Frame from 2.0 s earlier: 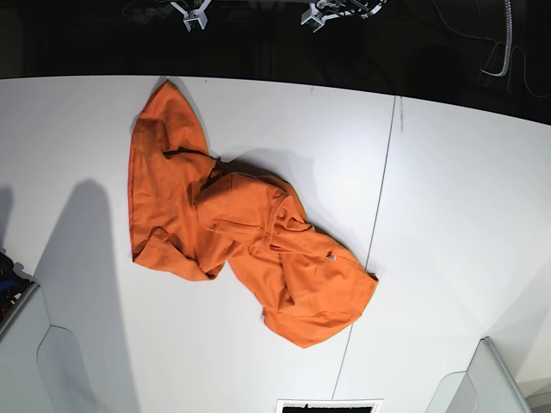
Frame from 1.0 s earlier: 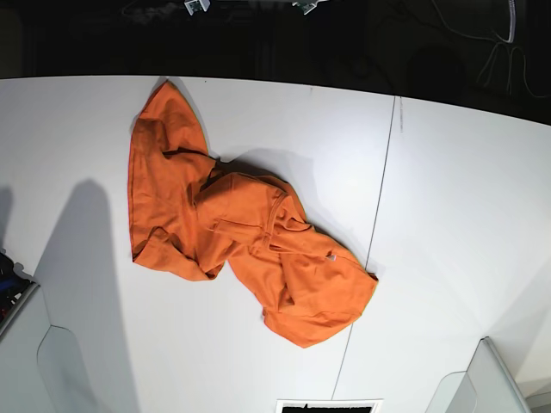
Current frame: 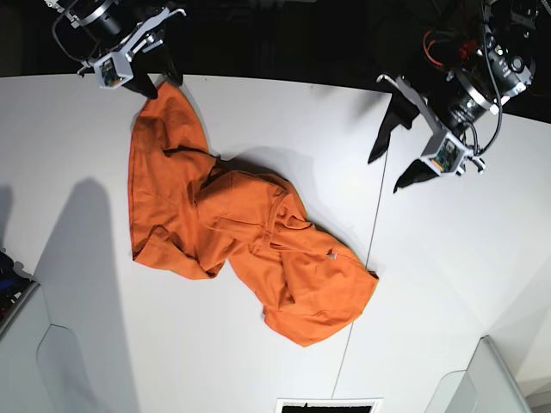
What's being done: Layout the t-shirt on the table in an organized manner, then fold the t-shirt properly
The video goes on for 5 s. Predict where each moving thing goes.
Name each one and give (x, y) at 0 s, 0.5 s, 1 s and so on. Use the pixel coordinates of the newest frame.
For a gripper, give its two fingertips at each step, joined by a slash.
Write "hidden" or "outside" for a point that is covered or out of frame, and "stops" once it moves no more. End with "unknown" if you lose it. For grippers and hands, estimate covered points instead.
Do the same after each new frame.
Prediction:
orange t-shirt: (238, 227) (238, 226) (238, 223) (239, 224) (239, 224) (240, 226) (240, 225) (241, 233) (245, 220) (248, 211) (252, 204)
robot's left gripper: (387, 181)/(358, 156) (288, 250)/(274, 217) (284, 240)/(280, 209) (283, 227)/(283, 218) (286, 245)/(285, 235) (300, 269)/(296, 245) (299, 240)/(299, 232) (313, 253)/(312, 252) (351, 213)/(351, 212) (382, 219)/(378, 188) (340, 209)/(337, 174)
robot's right gripper: (177, 87)/(155, 98) (144, 179)/(122, 179) (156, 174)/(135, 174) (160, 191)/(139, 189) (149, 191)/(128, 189) (149, 191)/(129, 189) (151, 187)/(131, 185) (146, 196)/(128, 194) (98, 191)/(81, 187) (61, 207)/(44, 201) (75, 224)/(61, 219)

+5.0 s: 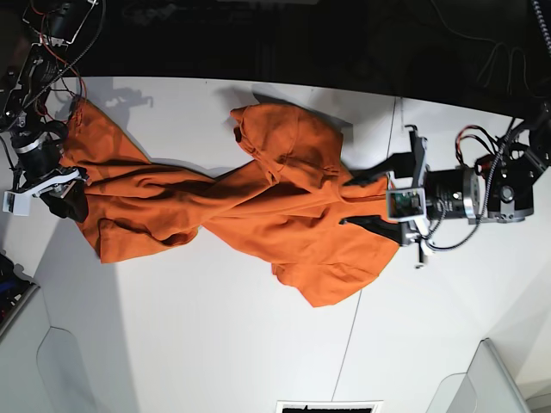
orange t-shirt: (252, 204) (252, 204) (250, 206) (244, 196) (238, 176) (239, 176) (241, 175) (242, 174) (243, 174) (245, 176) (248, 176)
robot's left gripper: (340, 209)/(337, 174) (273, 157)/(270, 124) (284, 143)/(283, 137) (324, 136)/(324, 133) (324, 102)/(324, 80) (330, 208)/(321, 183) (339, 261)/(326, 245) (347, 257)/(334, 242) (346, 257)/(333, 242) (391, 256)/(379, 241) (403, 248)/(390, 235)
robot's right gripper: (75, 224)/(61, 219) (91, 228)/(74, 225) (104, 176)/(89, 171) (73, 173)/(58, 169) (62, 175)/(48, 170) (48, 223)/(33, 218) (111, 233)/(96, 229) (127, 240)/(111, 237) (132, 236)/(132, 236) (116, 281)/(115, 281) (75, 297)/(74, 297)

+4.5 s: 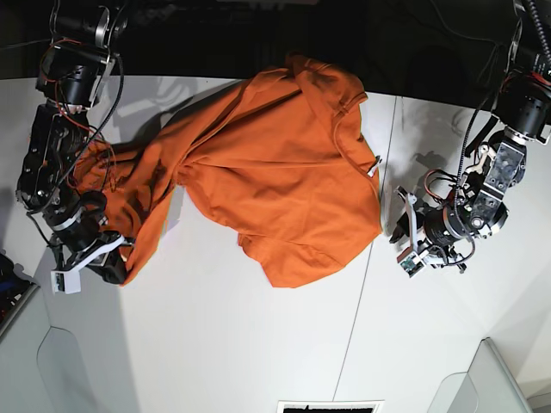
orange t-shirt: (245, 176) (248, 176) (250, 176) (258, 194) (267, 197) (263, 191) (272, 190) (277, 190) stops
robot's left gripper: (391, 256)/(379, 241) (403, 248)/(390, 235) (320, 251)/(306, 235) (380, 238)/(367, 227) (391, 246)/(377, 234) (383, 236)/(371, 223) (331, 220)/(322, 199) (273, 185)/(261, 158) (280, 166)/(268, 139) (235, 146)/(223, 119) (158, 117)/(148, 87)
robot's right gripper: (116, 281)/(115, 281) (75, 297)/(74, 297) (62, 265)/(61, 265) (35, 259)/(34, 258) (32, 217)/(31, 216) (42, 172)/(41, 172) (72, 172)/(71, 172) (129, 153)/(128, 153) (92, 154)/(73, 151) (78, 158)/(61, 152) (113, 165)/(96, 161)

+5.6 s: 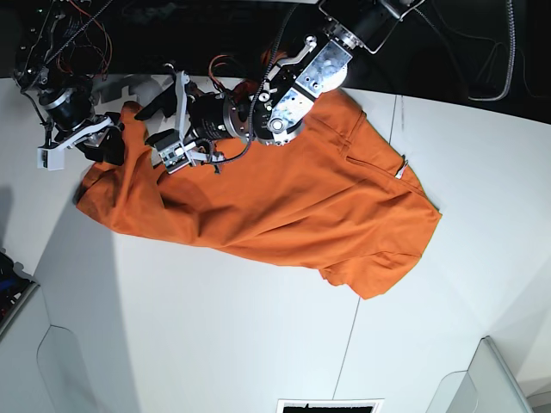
orange t-shirt: (277, 189) (275, 189) (275, 189) (276, 190) (276, 190) (276, 190) (274, 188) (269, 182) (264, 188) (269, 188) (270, 188)
robot's left gripper: (138, 141)/(126, 115) (118, 101)/(118, 101) (106, 121)/(98, 99) (117, 138)/(105, 109) (197, 187)/(178, 164) (191, 169)/(174, 145) (197, 147)/(196, 145) (287, 163)/(286, 161) (300, 180)/(291, 161) (283, 177)/(277, 151) (182, 86)/(180, 59)
robot's right gripper: (116, 166)/(99, 162) (107, 163)/(106, 163) (105, 165)/(105, 165) (104, 166)/(104, 166) (101, 162)/(100, 162) (99, 162)/(99, 162) (93, 164)/(92, 164) (35, 185)/(35, 185) (37, 197)/(14, 197) (20, 223)/outside (61, 184)/(41, 179)

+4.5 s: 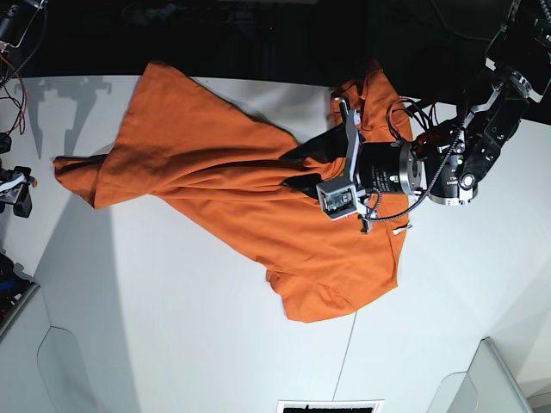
orange t-shirt: (269, 188) (270, 188) (268, 188) (258, 192) (248, 199) (247, 196) (243, 189) (242, 182) (250, 168) (254, 164) (253, 164)
robot's left gripper: (283, 177)/(277, 151) (182, 86)/(180, 59) (151, 72)/(150, 69) (175, 37)/(175, 36) (159, 117)/(155, 99) (156, 129)/(152, 113) (179, 78)/(179, 67) (180, 62)/(180, 51) (180, 55)/(179, 44) (182, 79)/(182, 67) (224, 211)/(220, 200)
robot's right gripper: (20, 223)/outside (61, 184)/(41, 179) (65, 187)/(64, 186) (34, 256)/(32, 256) (40, 253)/(38, 253) (47, 244)/(45, 243) (46, 247)/(44, 247) (33, 288)/(10, 283) (52, 253)/(40, 250) (77, 189)/(59, 186) (81, 174)/(62, 171)

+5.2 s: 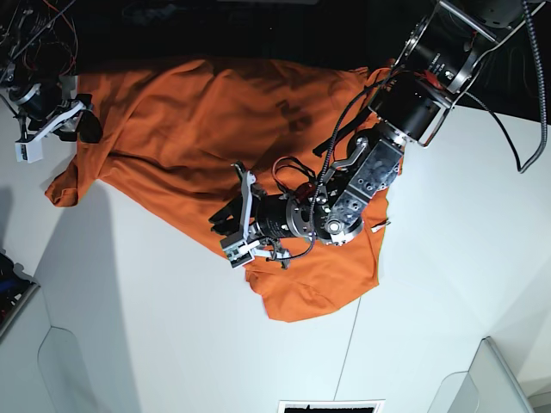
orange t-shirt: (253, 163) (255, 168) (257, 173) (262, 179) (269, 189) stops
robot's left gripper: (208, 227)/(203, 217) (242, 259)/(236, 251) (294, 276)/(288, 268) (301, 279)/(295, 272) (318, 261)/(313, 253) (353, 164)/(349, 155) (359, 168)/(355, 159) (363, 166)/(359, 157) (397, 165)/(394, 156) (427, 171)/(423, 162) (406, 202)/(395, 182)
robot's right gripper: (93, 147)/(75, 144) (85, 149)/(84, 149) (67, 148)/(51, 145) (60, 203)/(59, 203) (112, 238)/(111, 238) (117, 243)/(117, 243) (113, 242)/(105, 242) (116, 187)/(108, 188) (114, 166)/(105, 166) stops

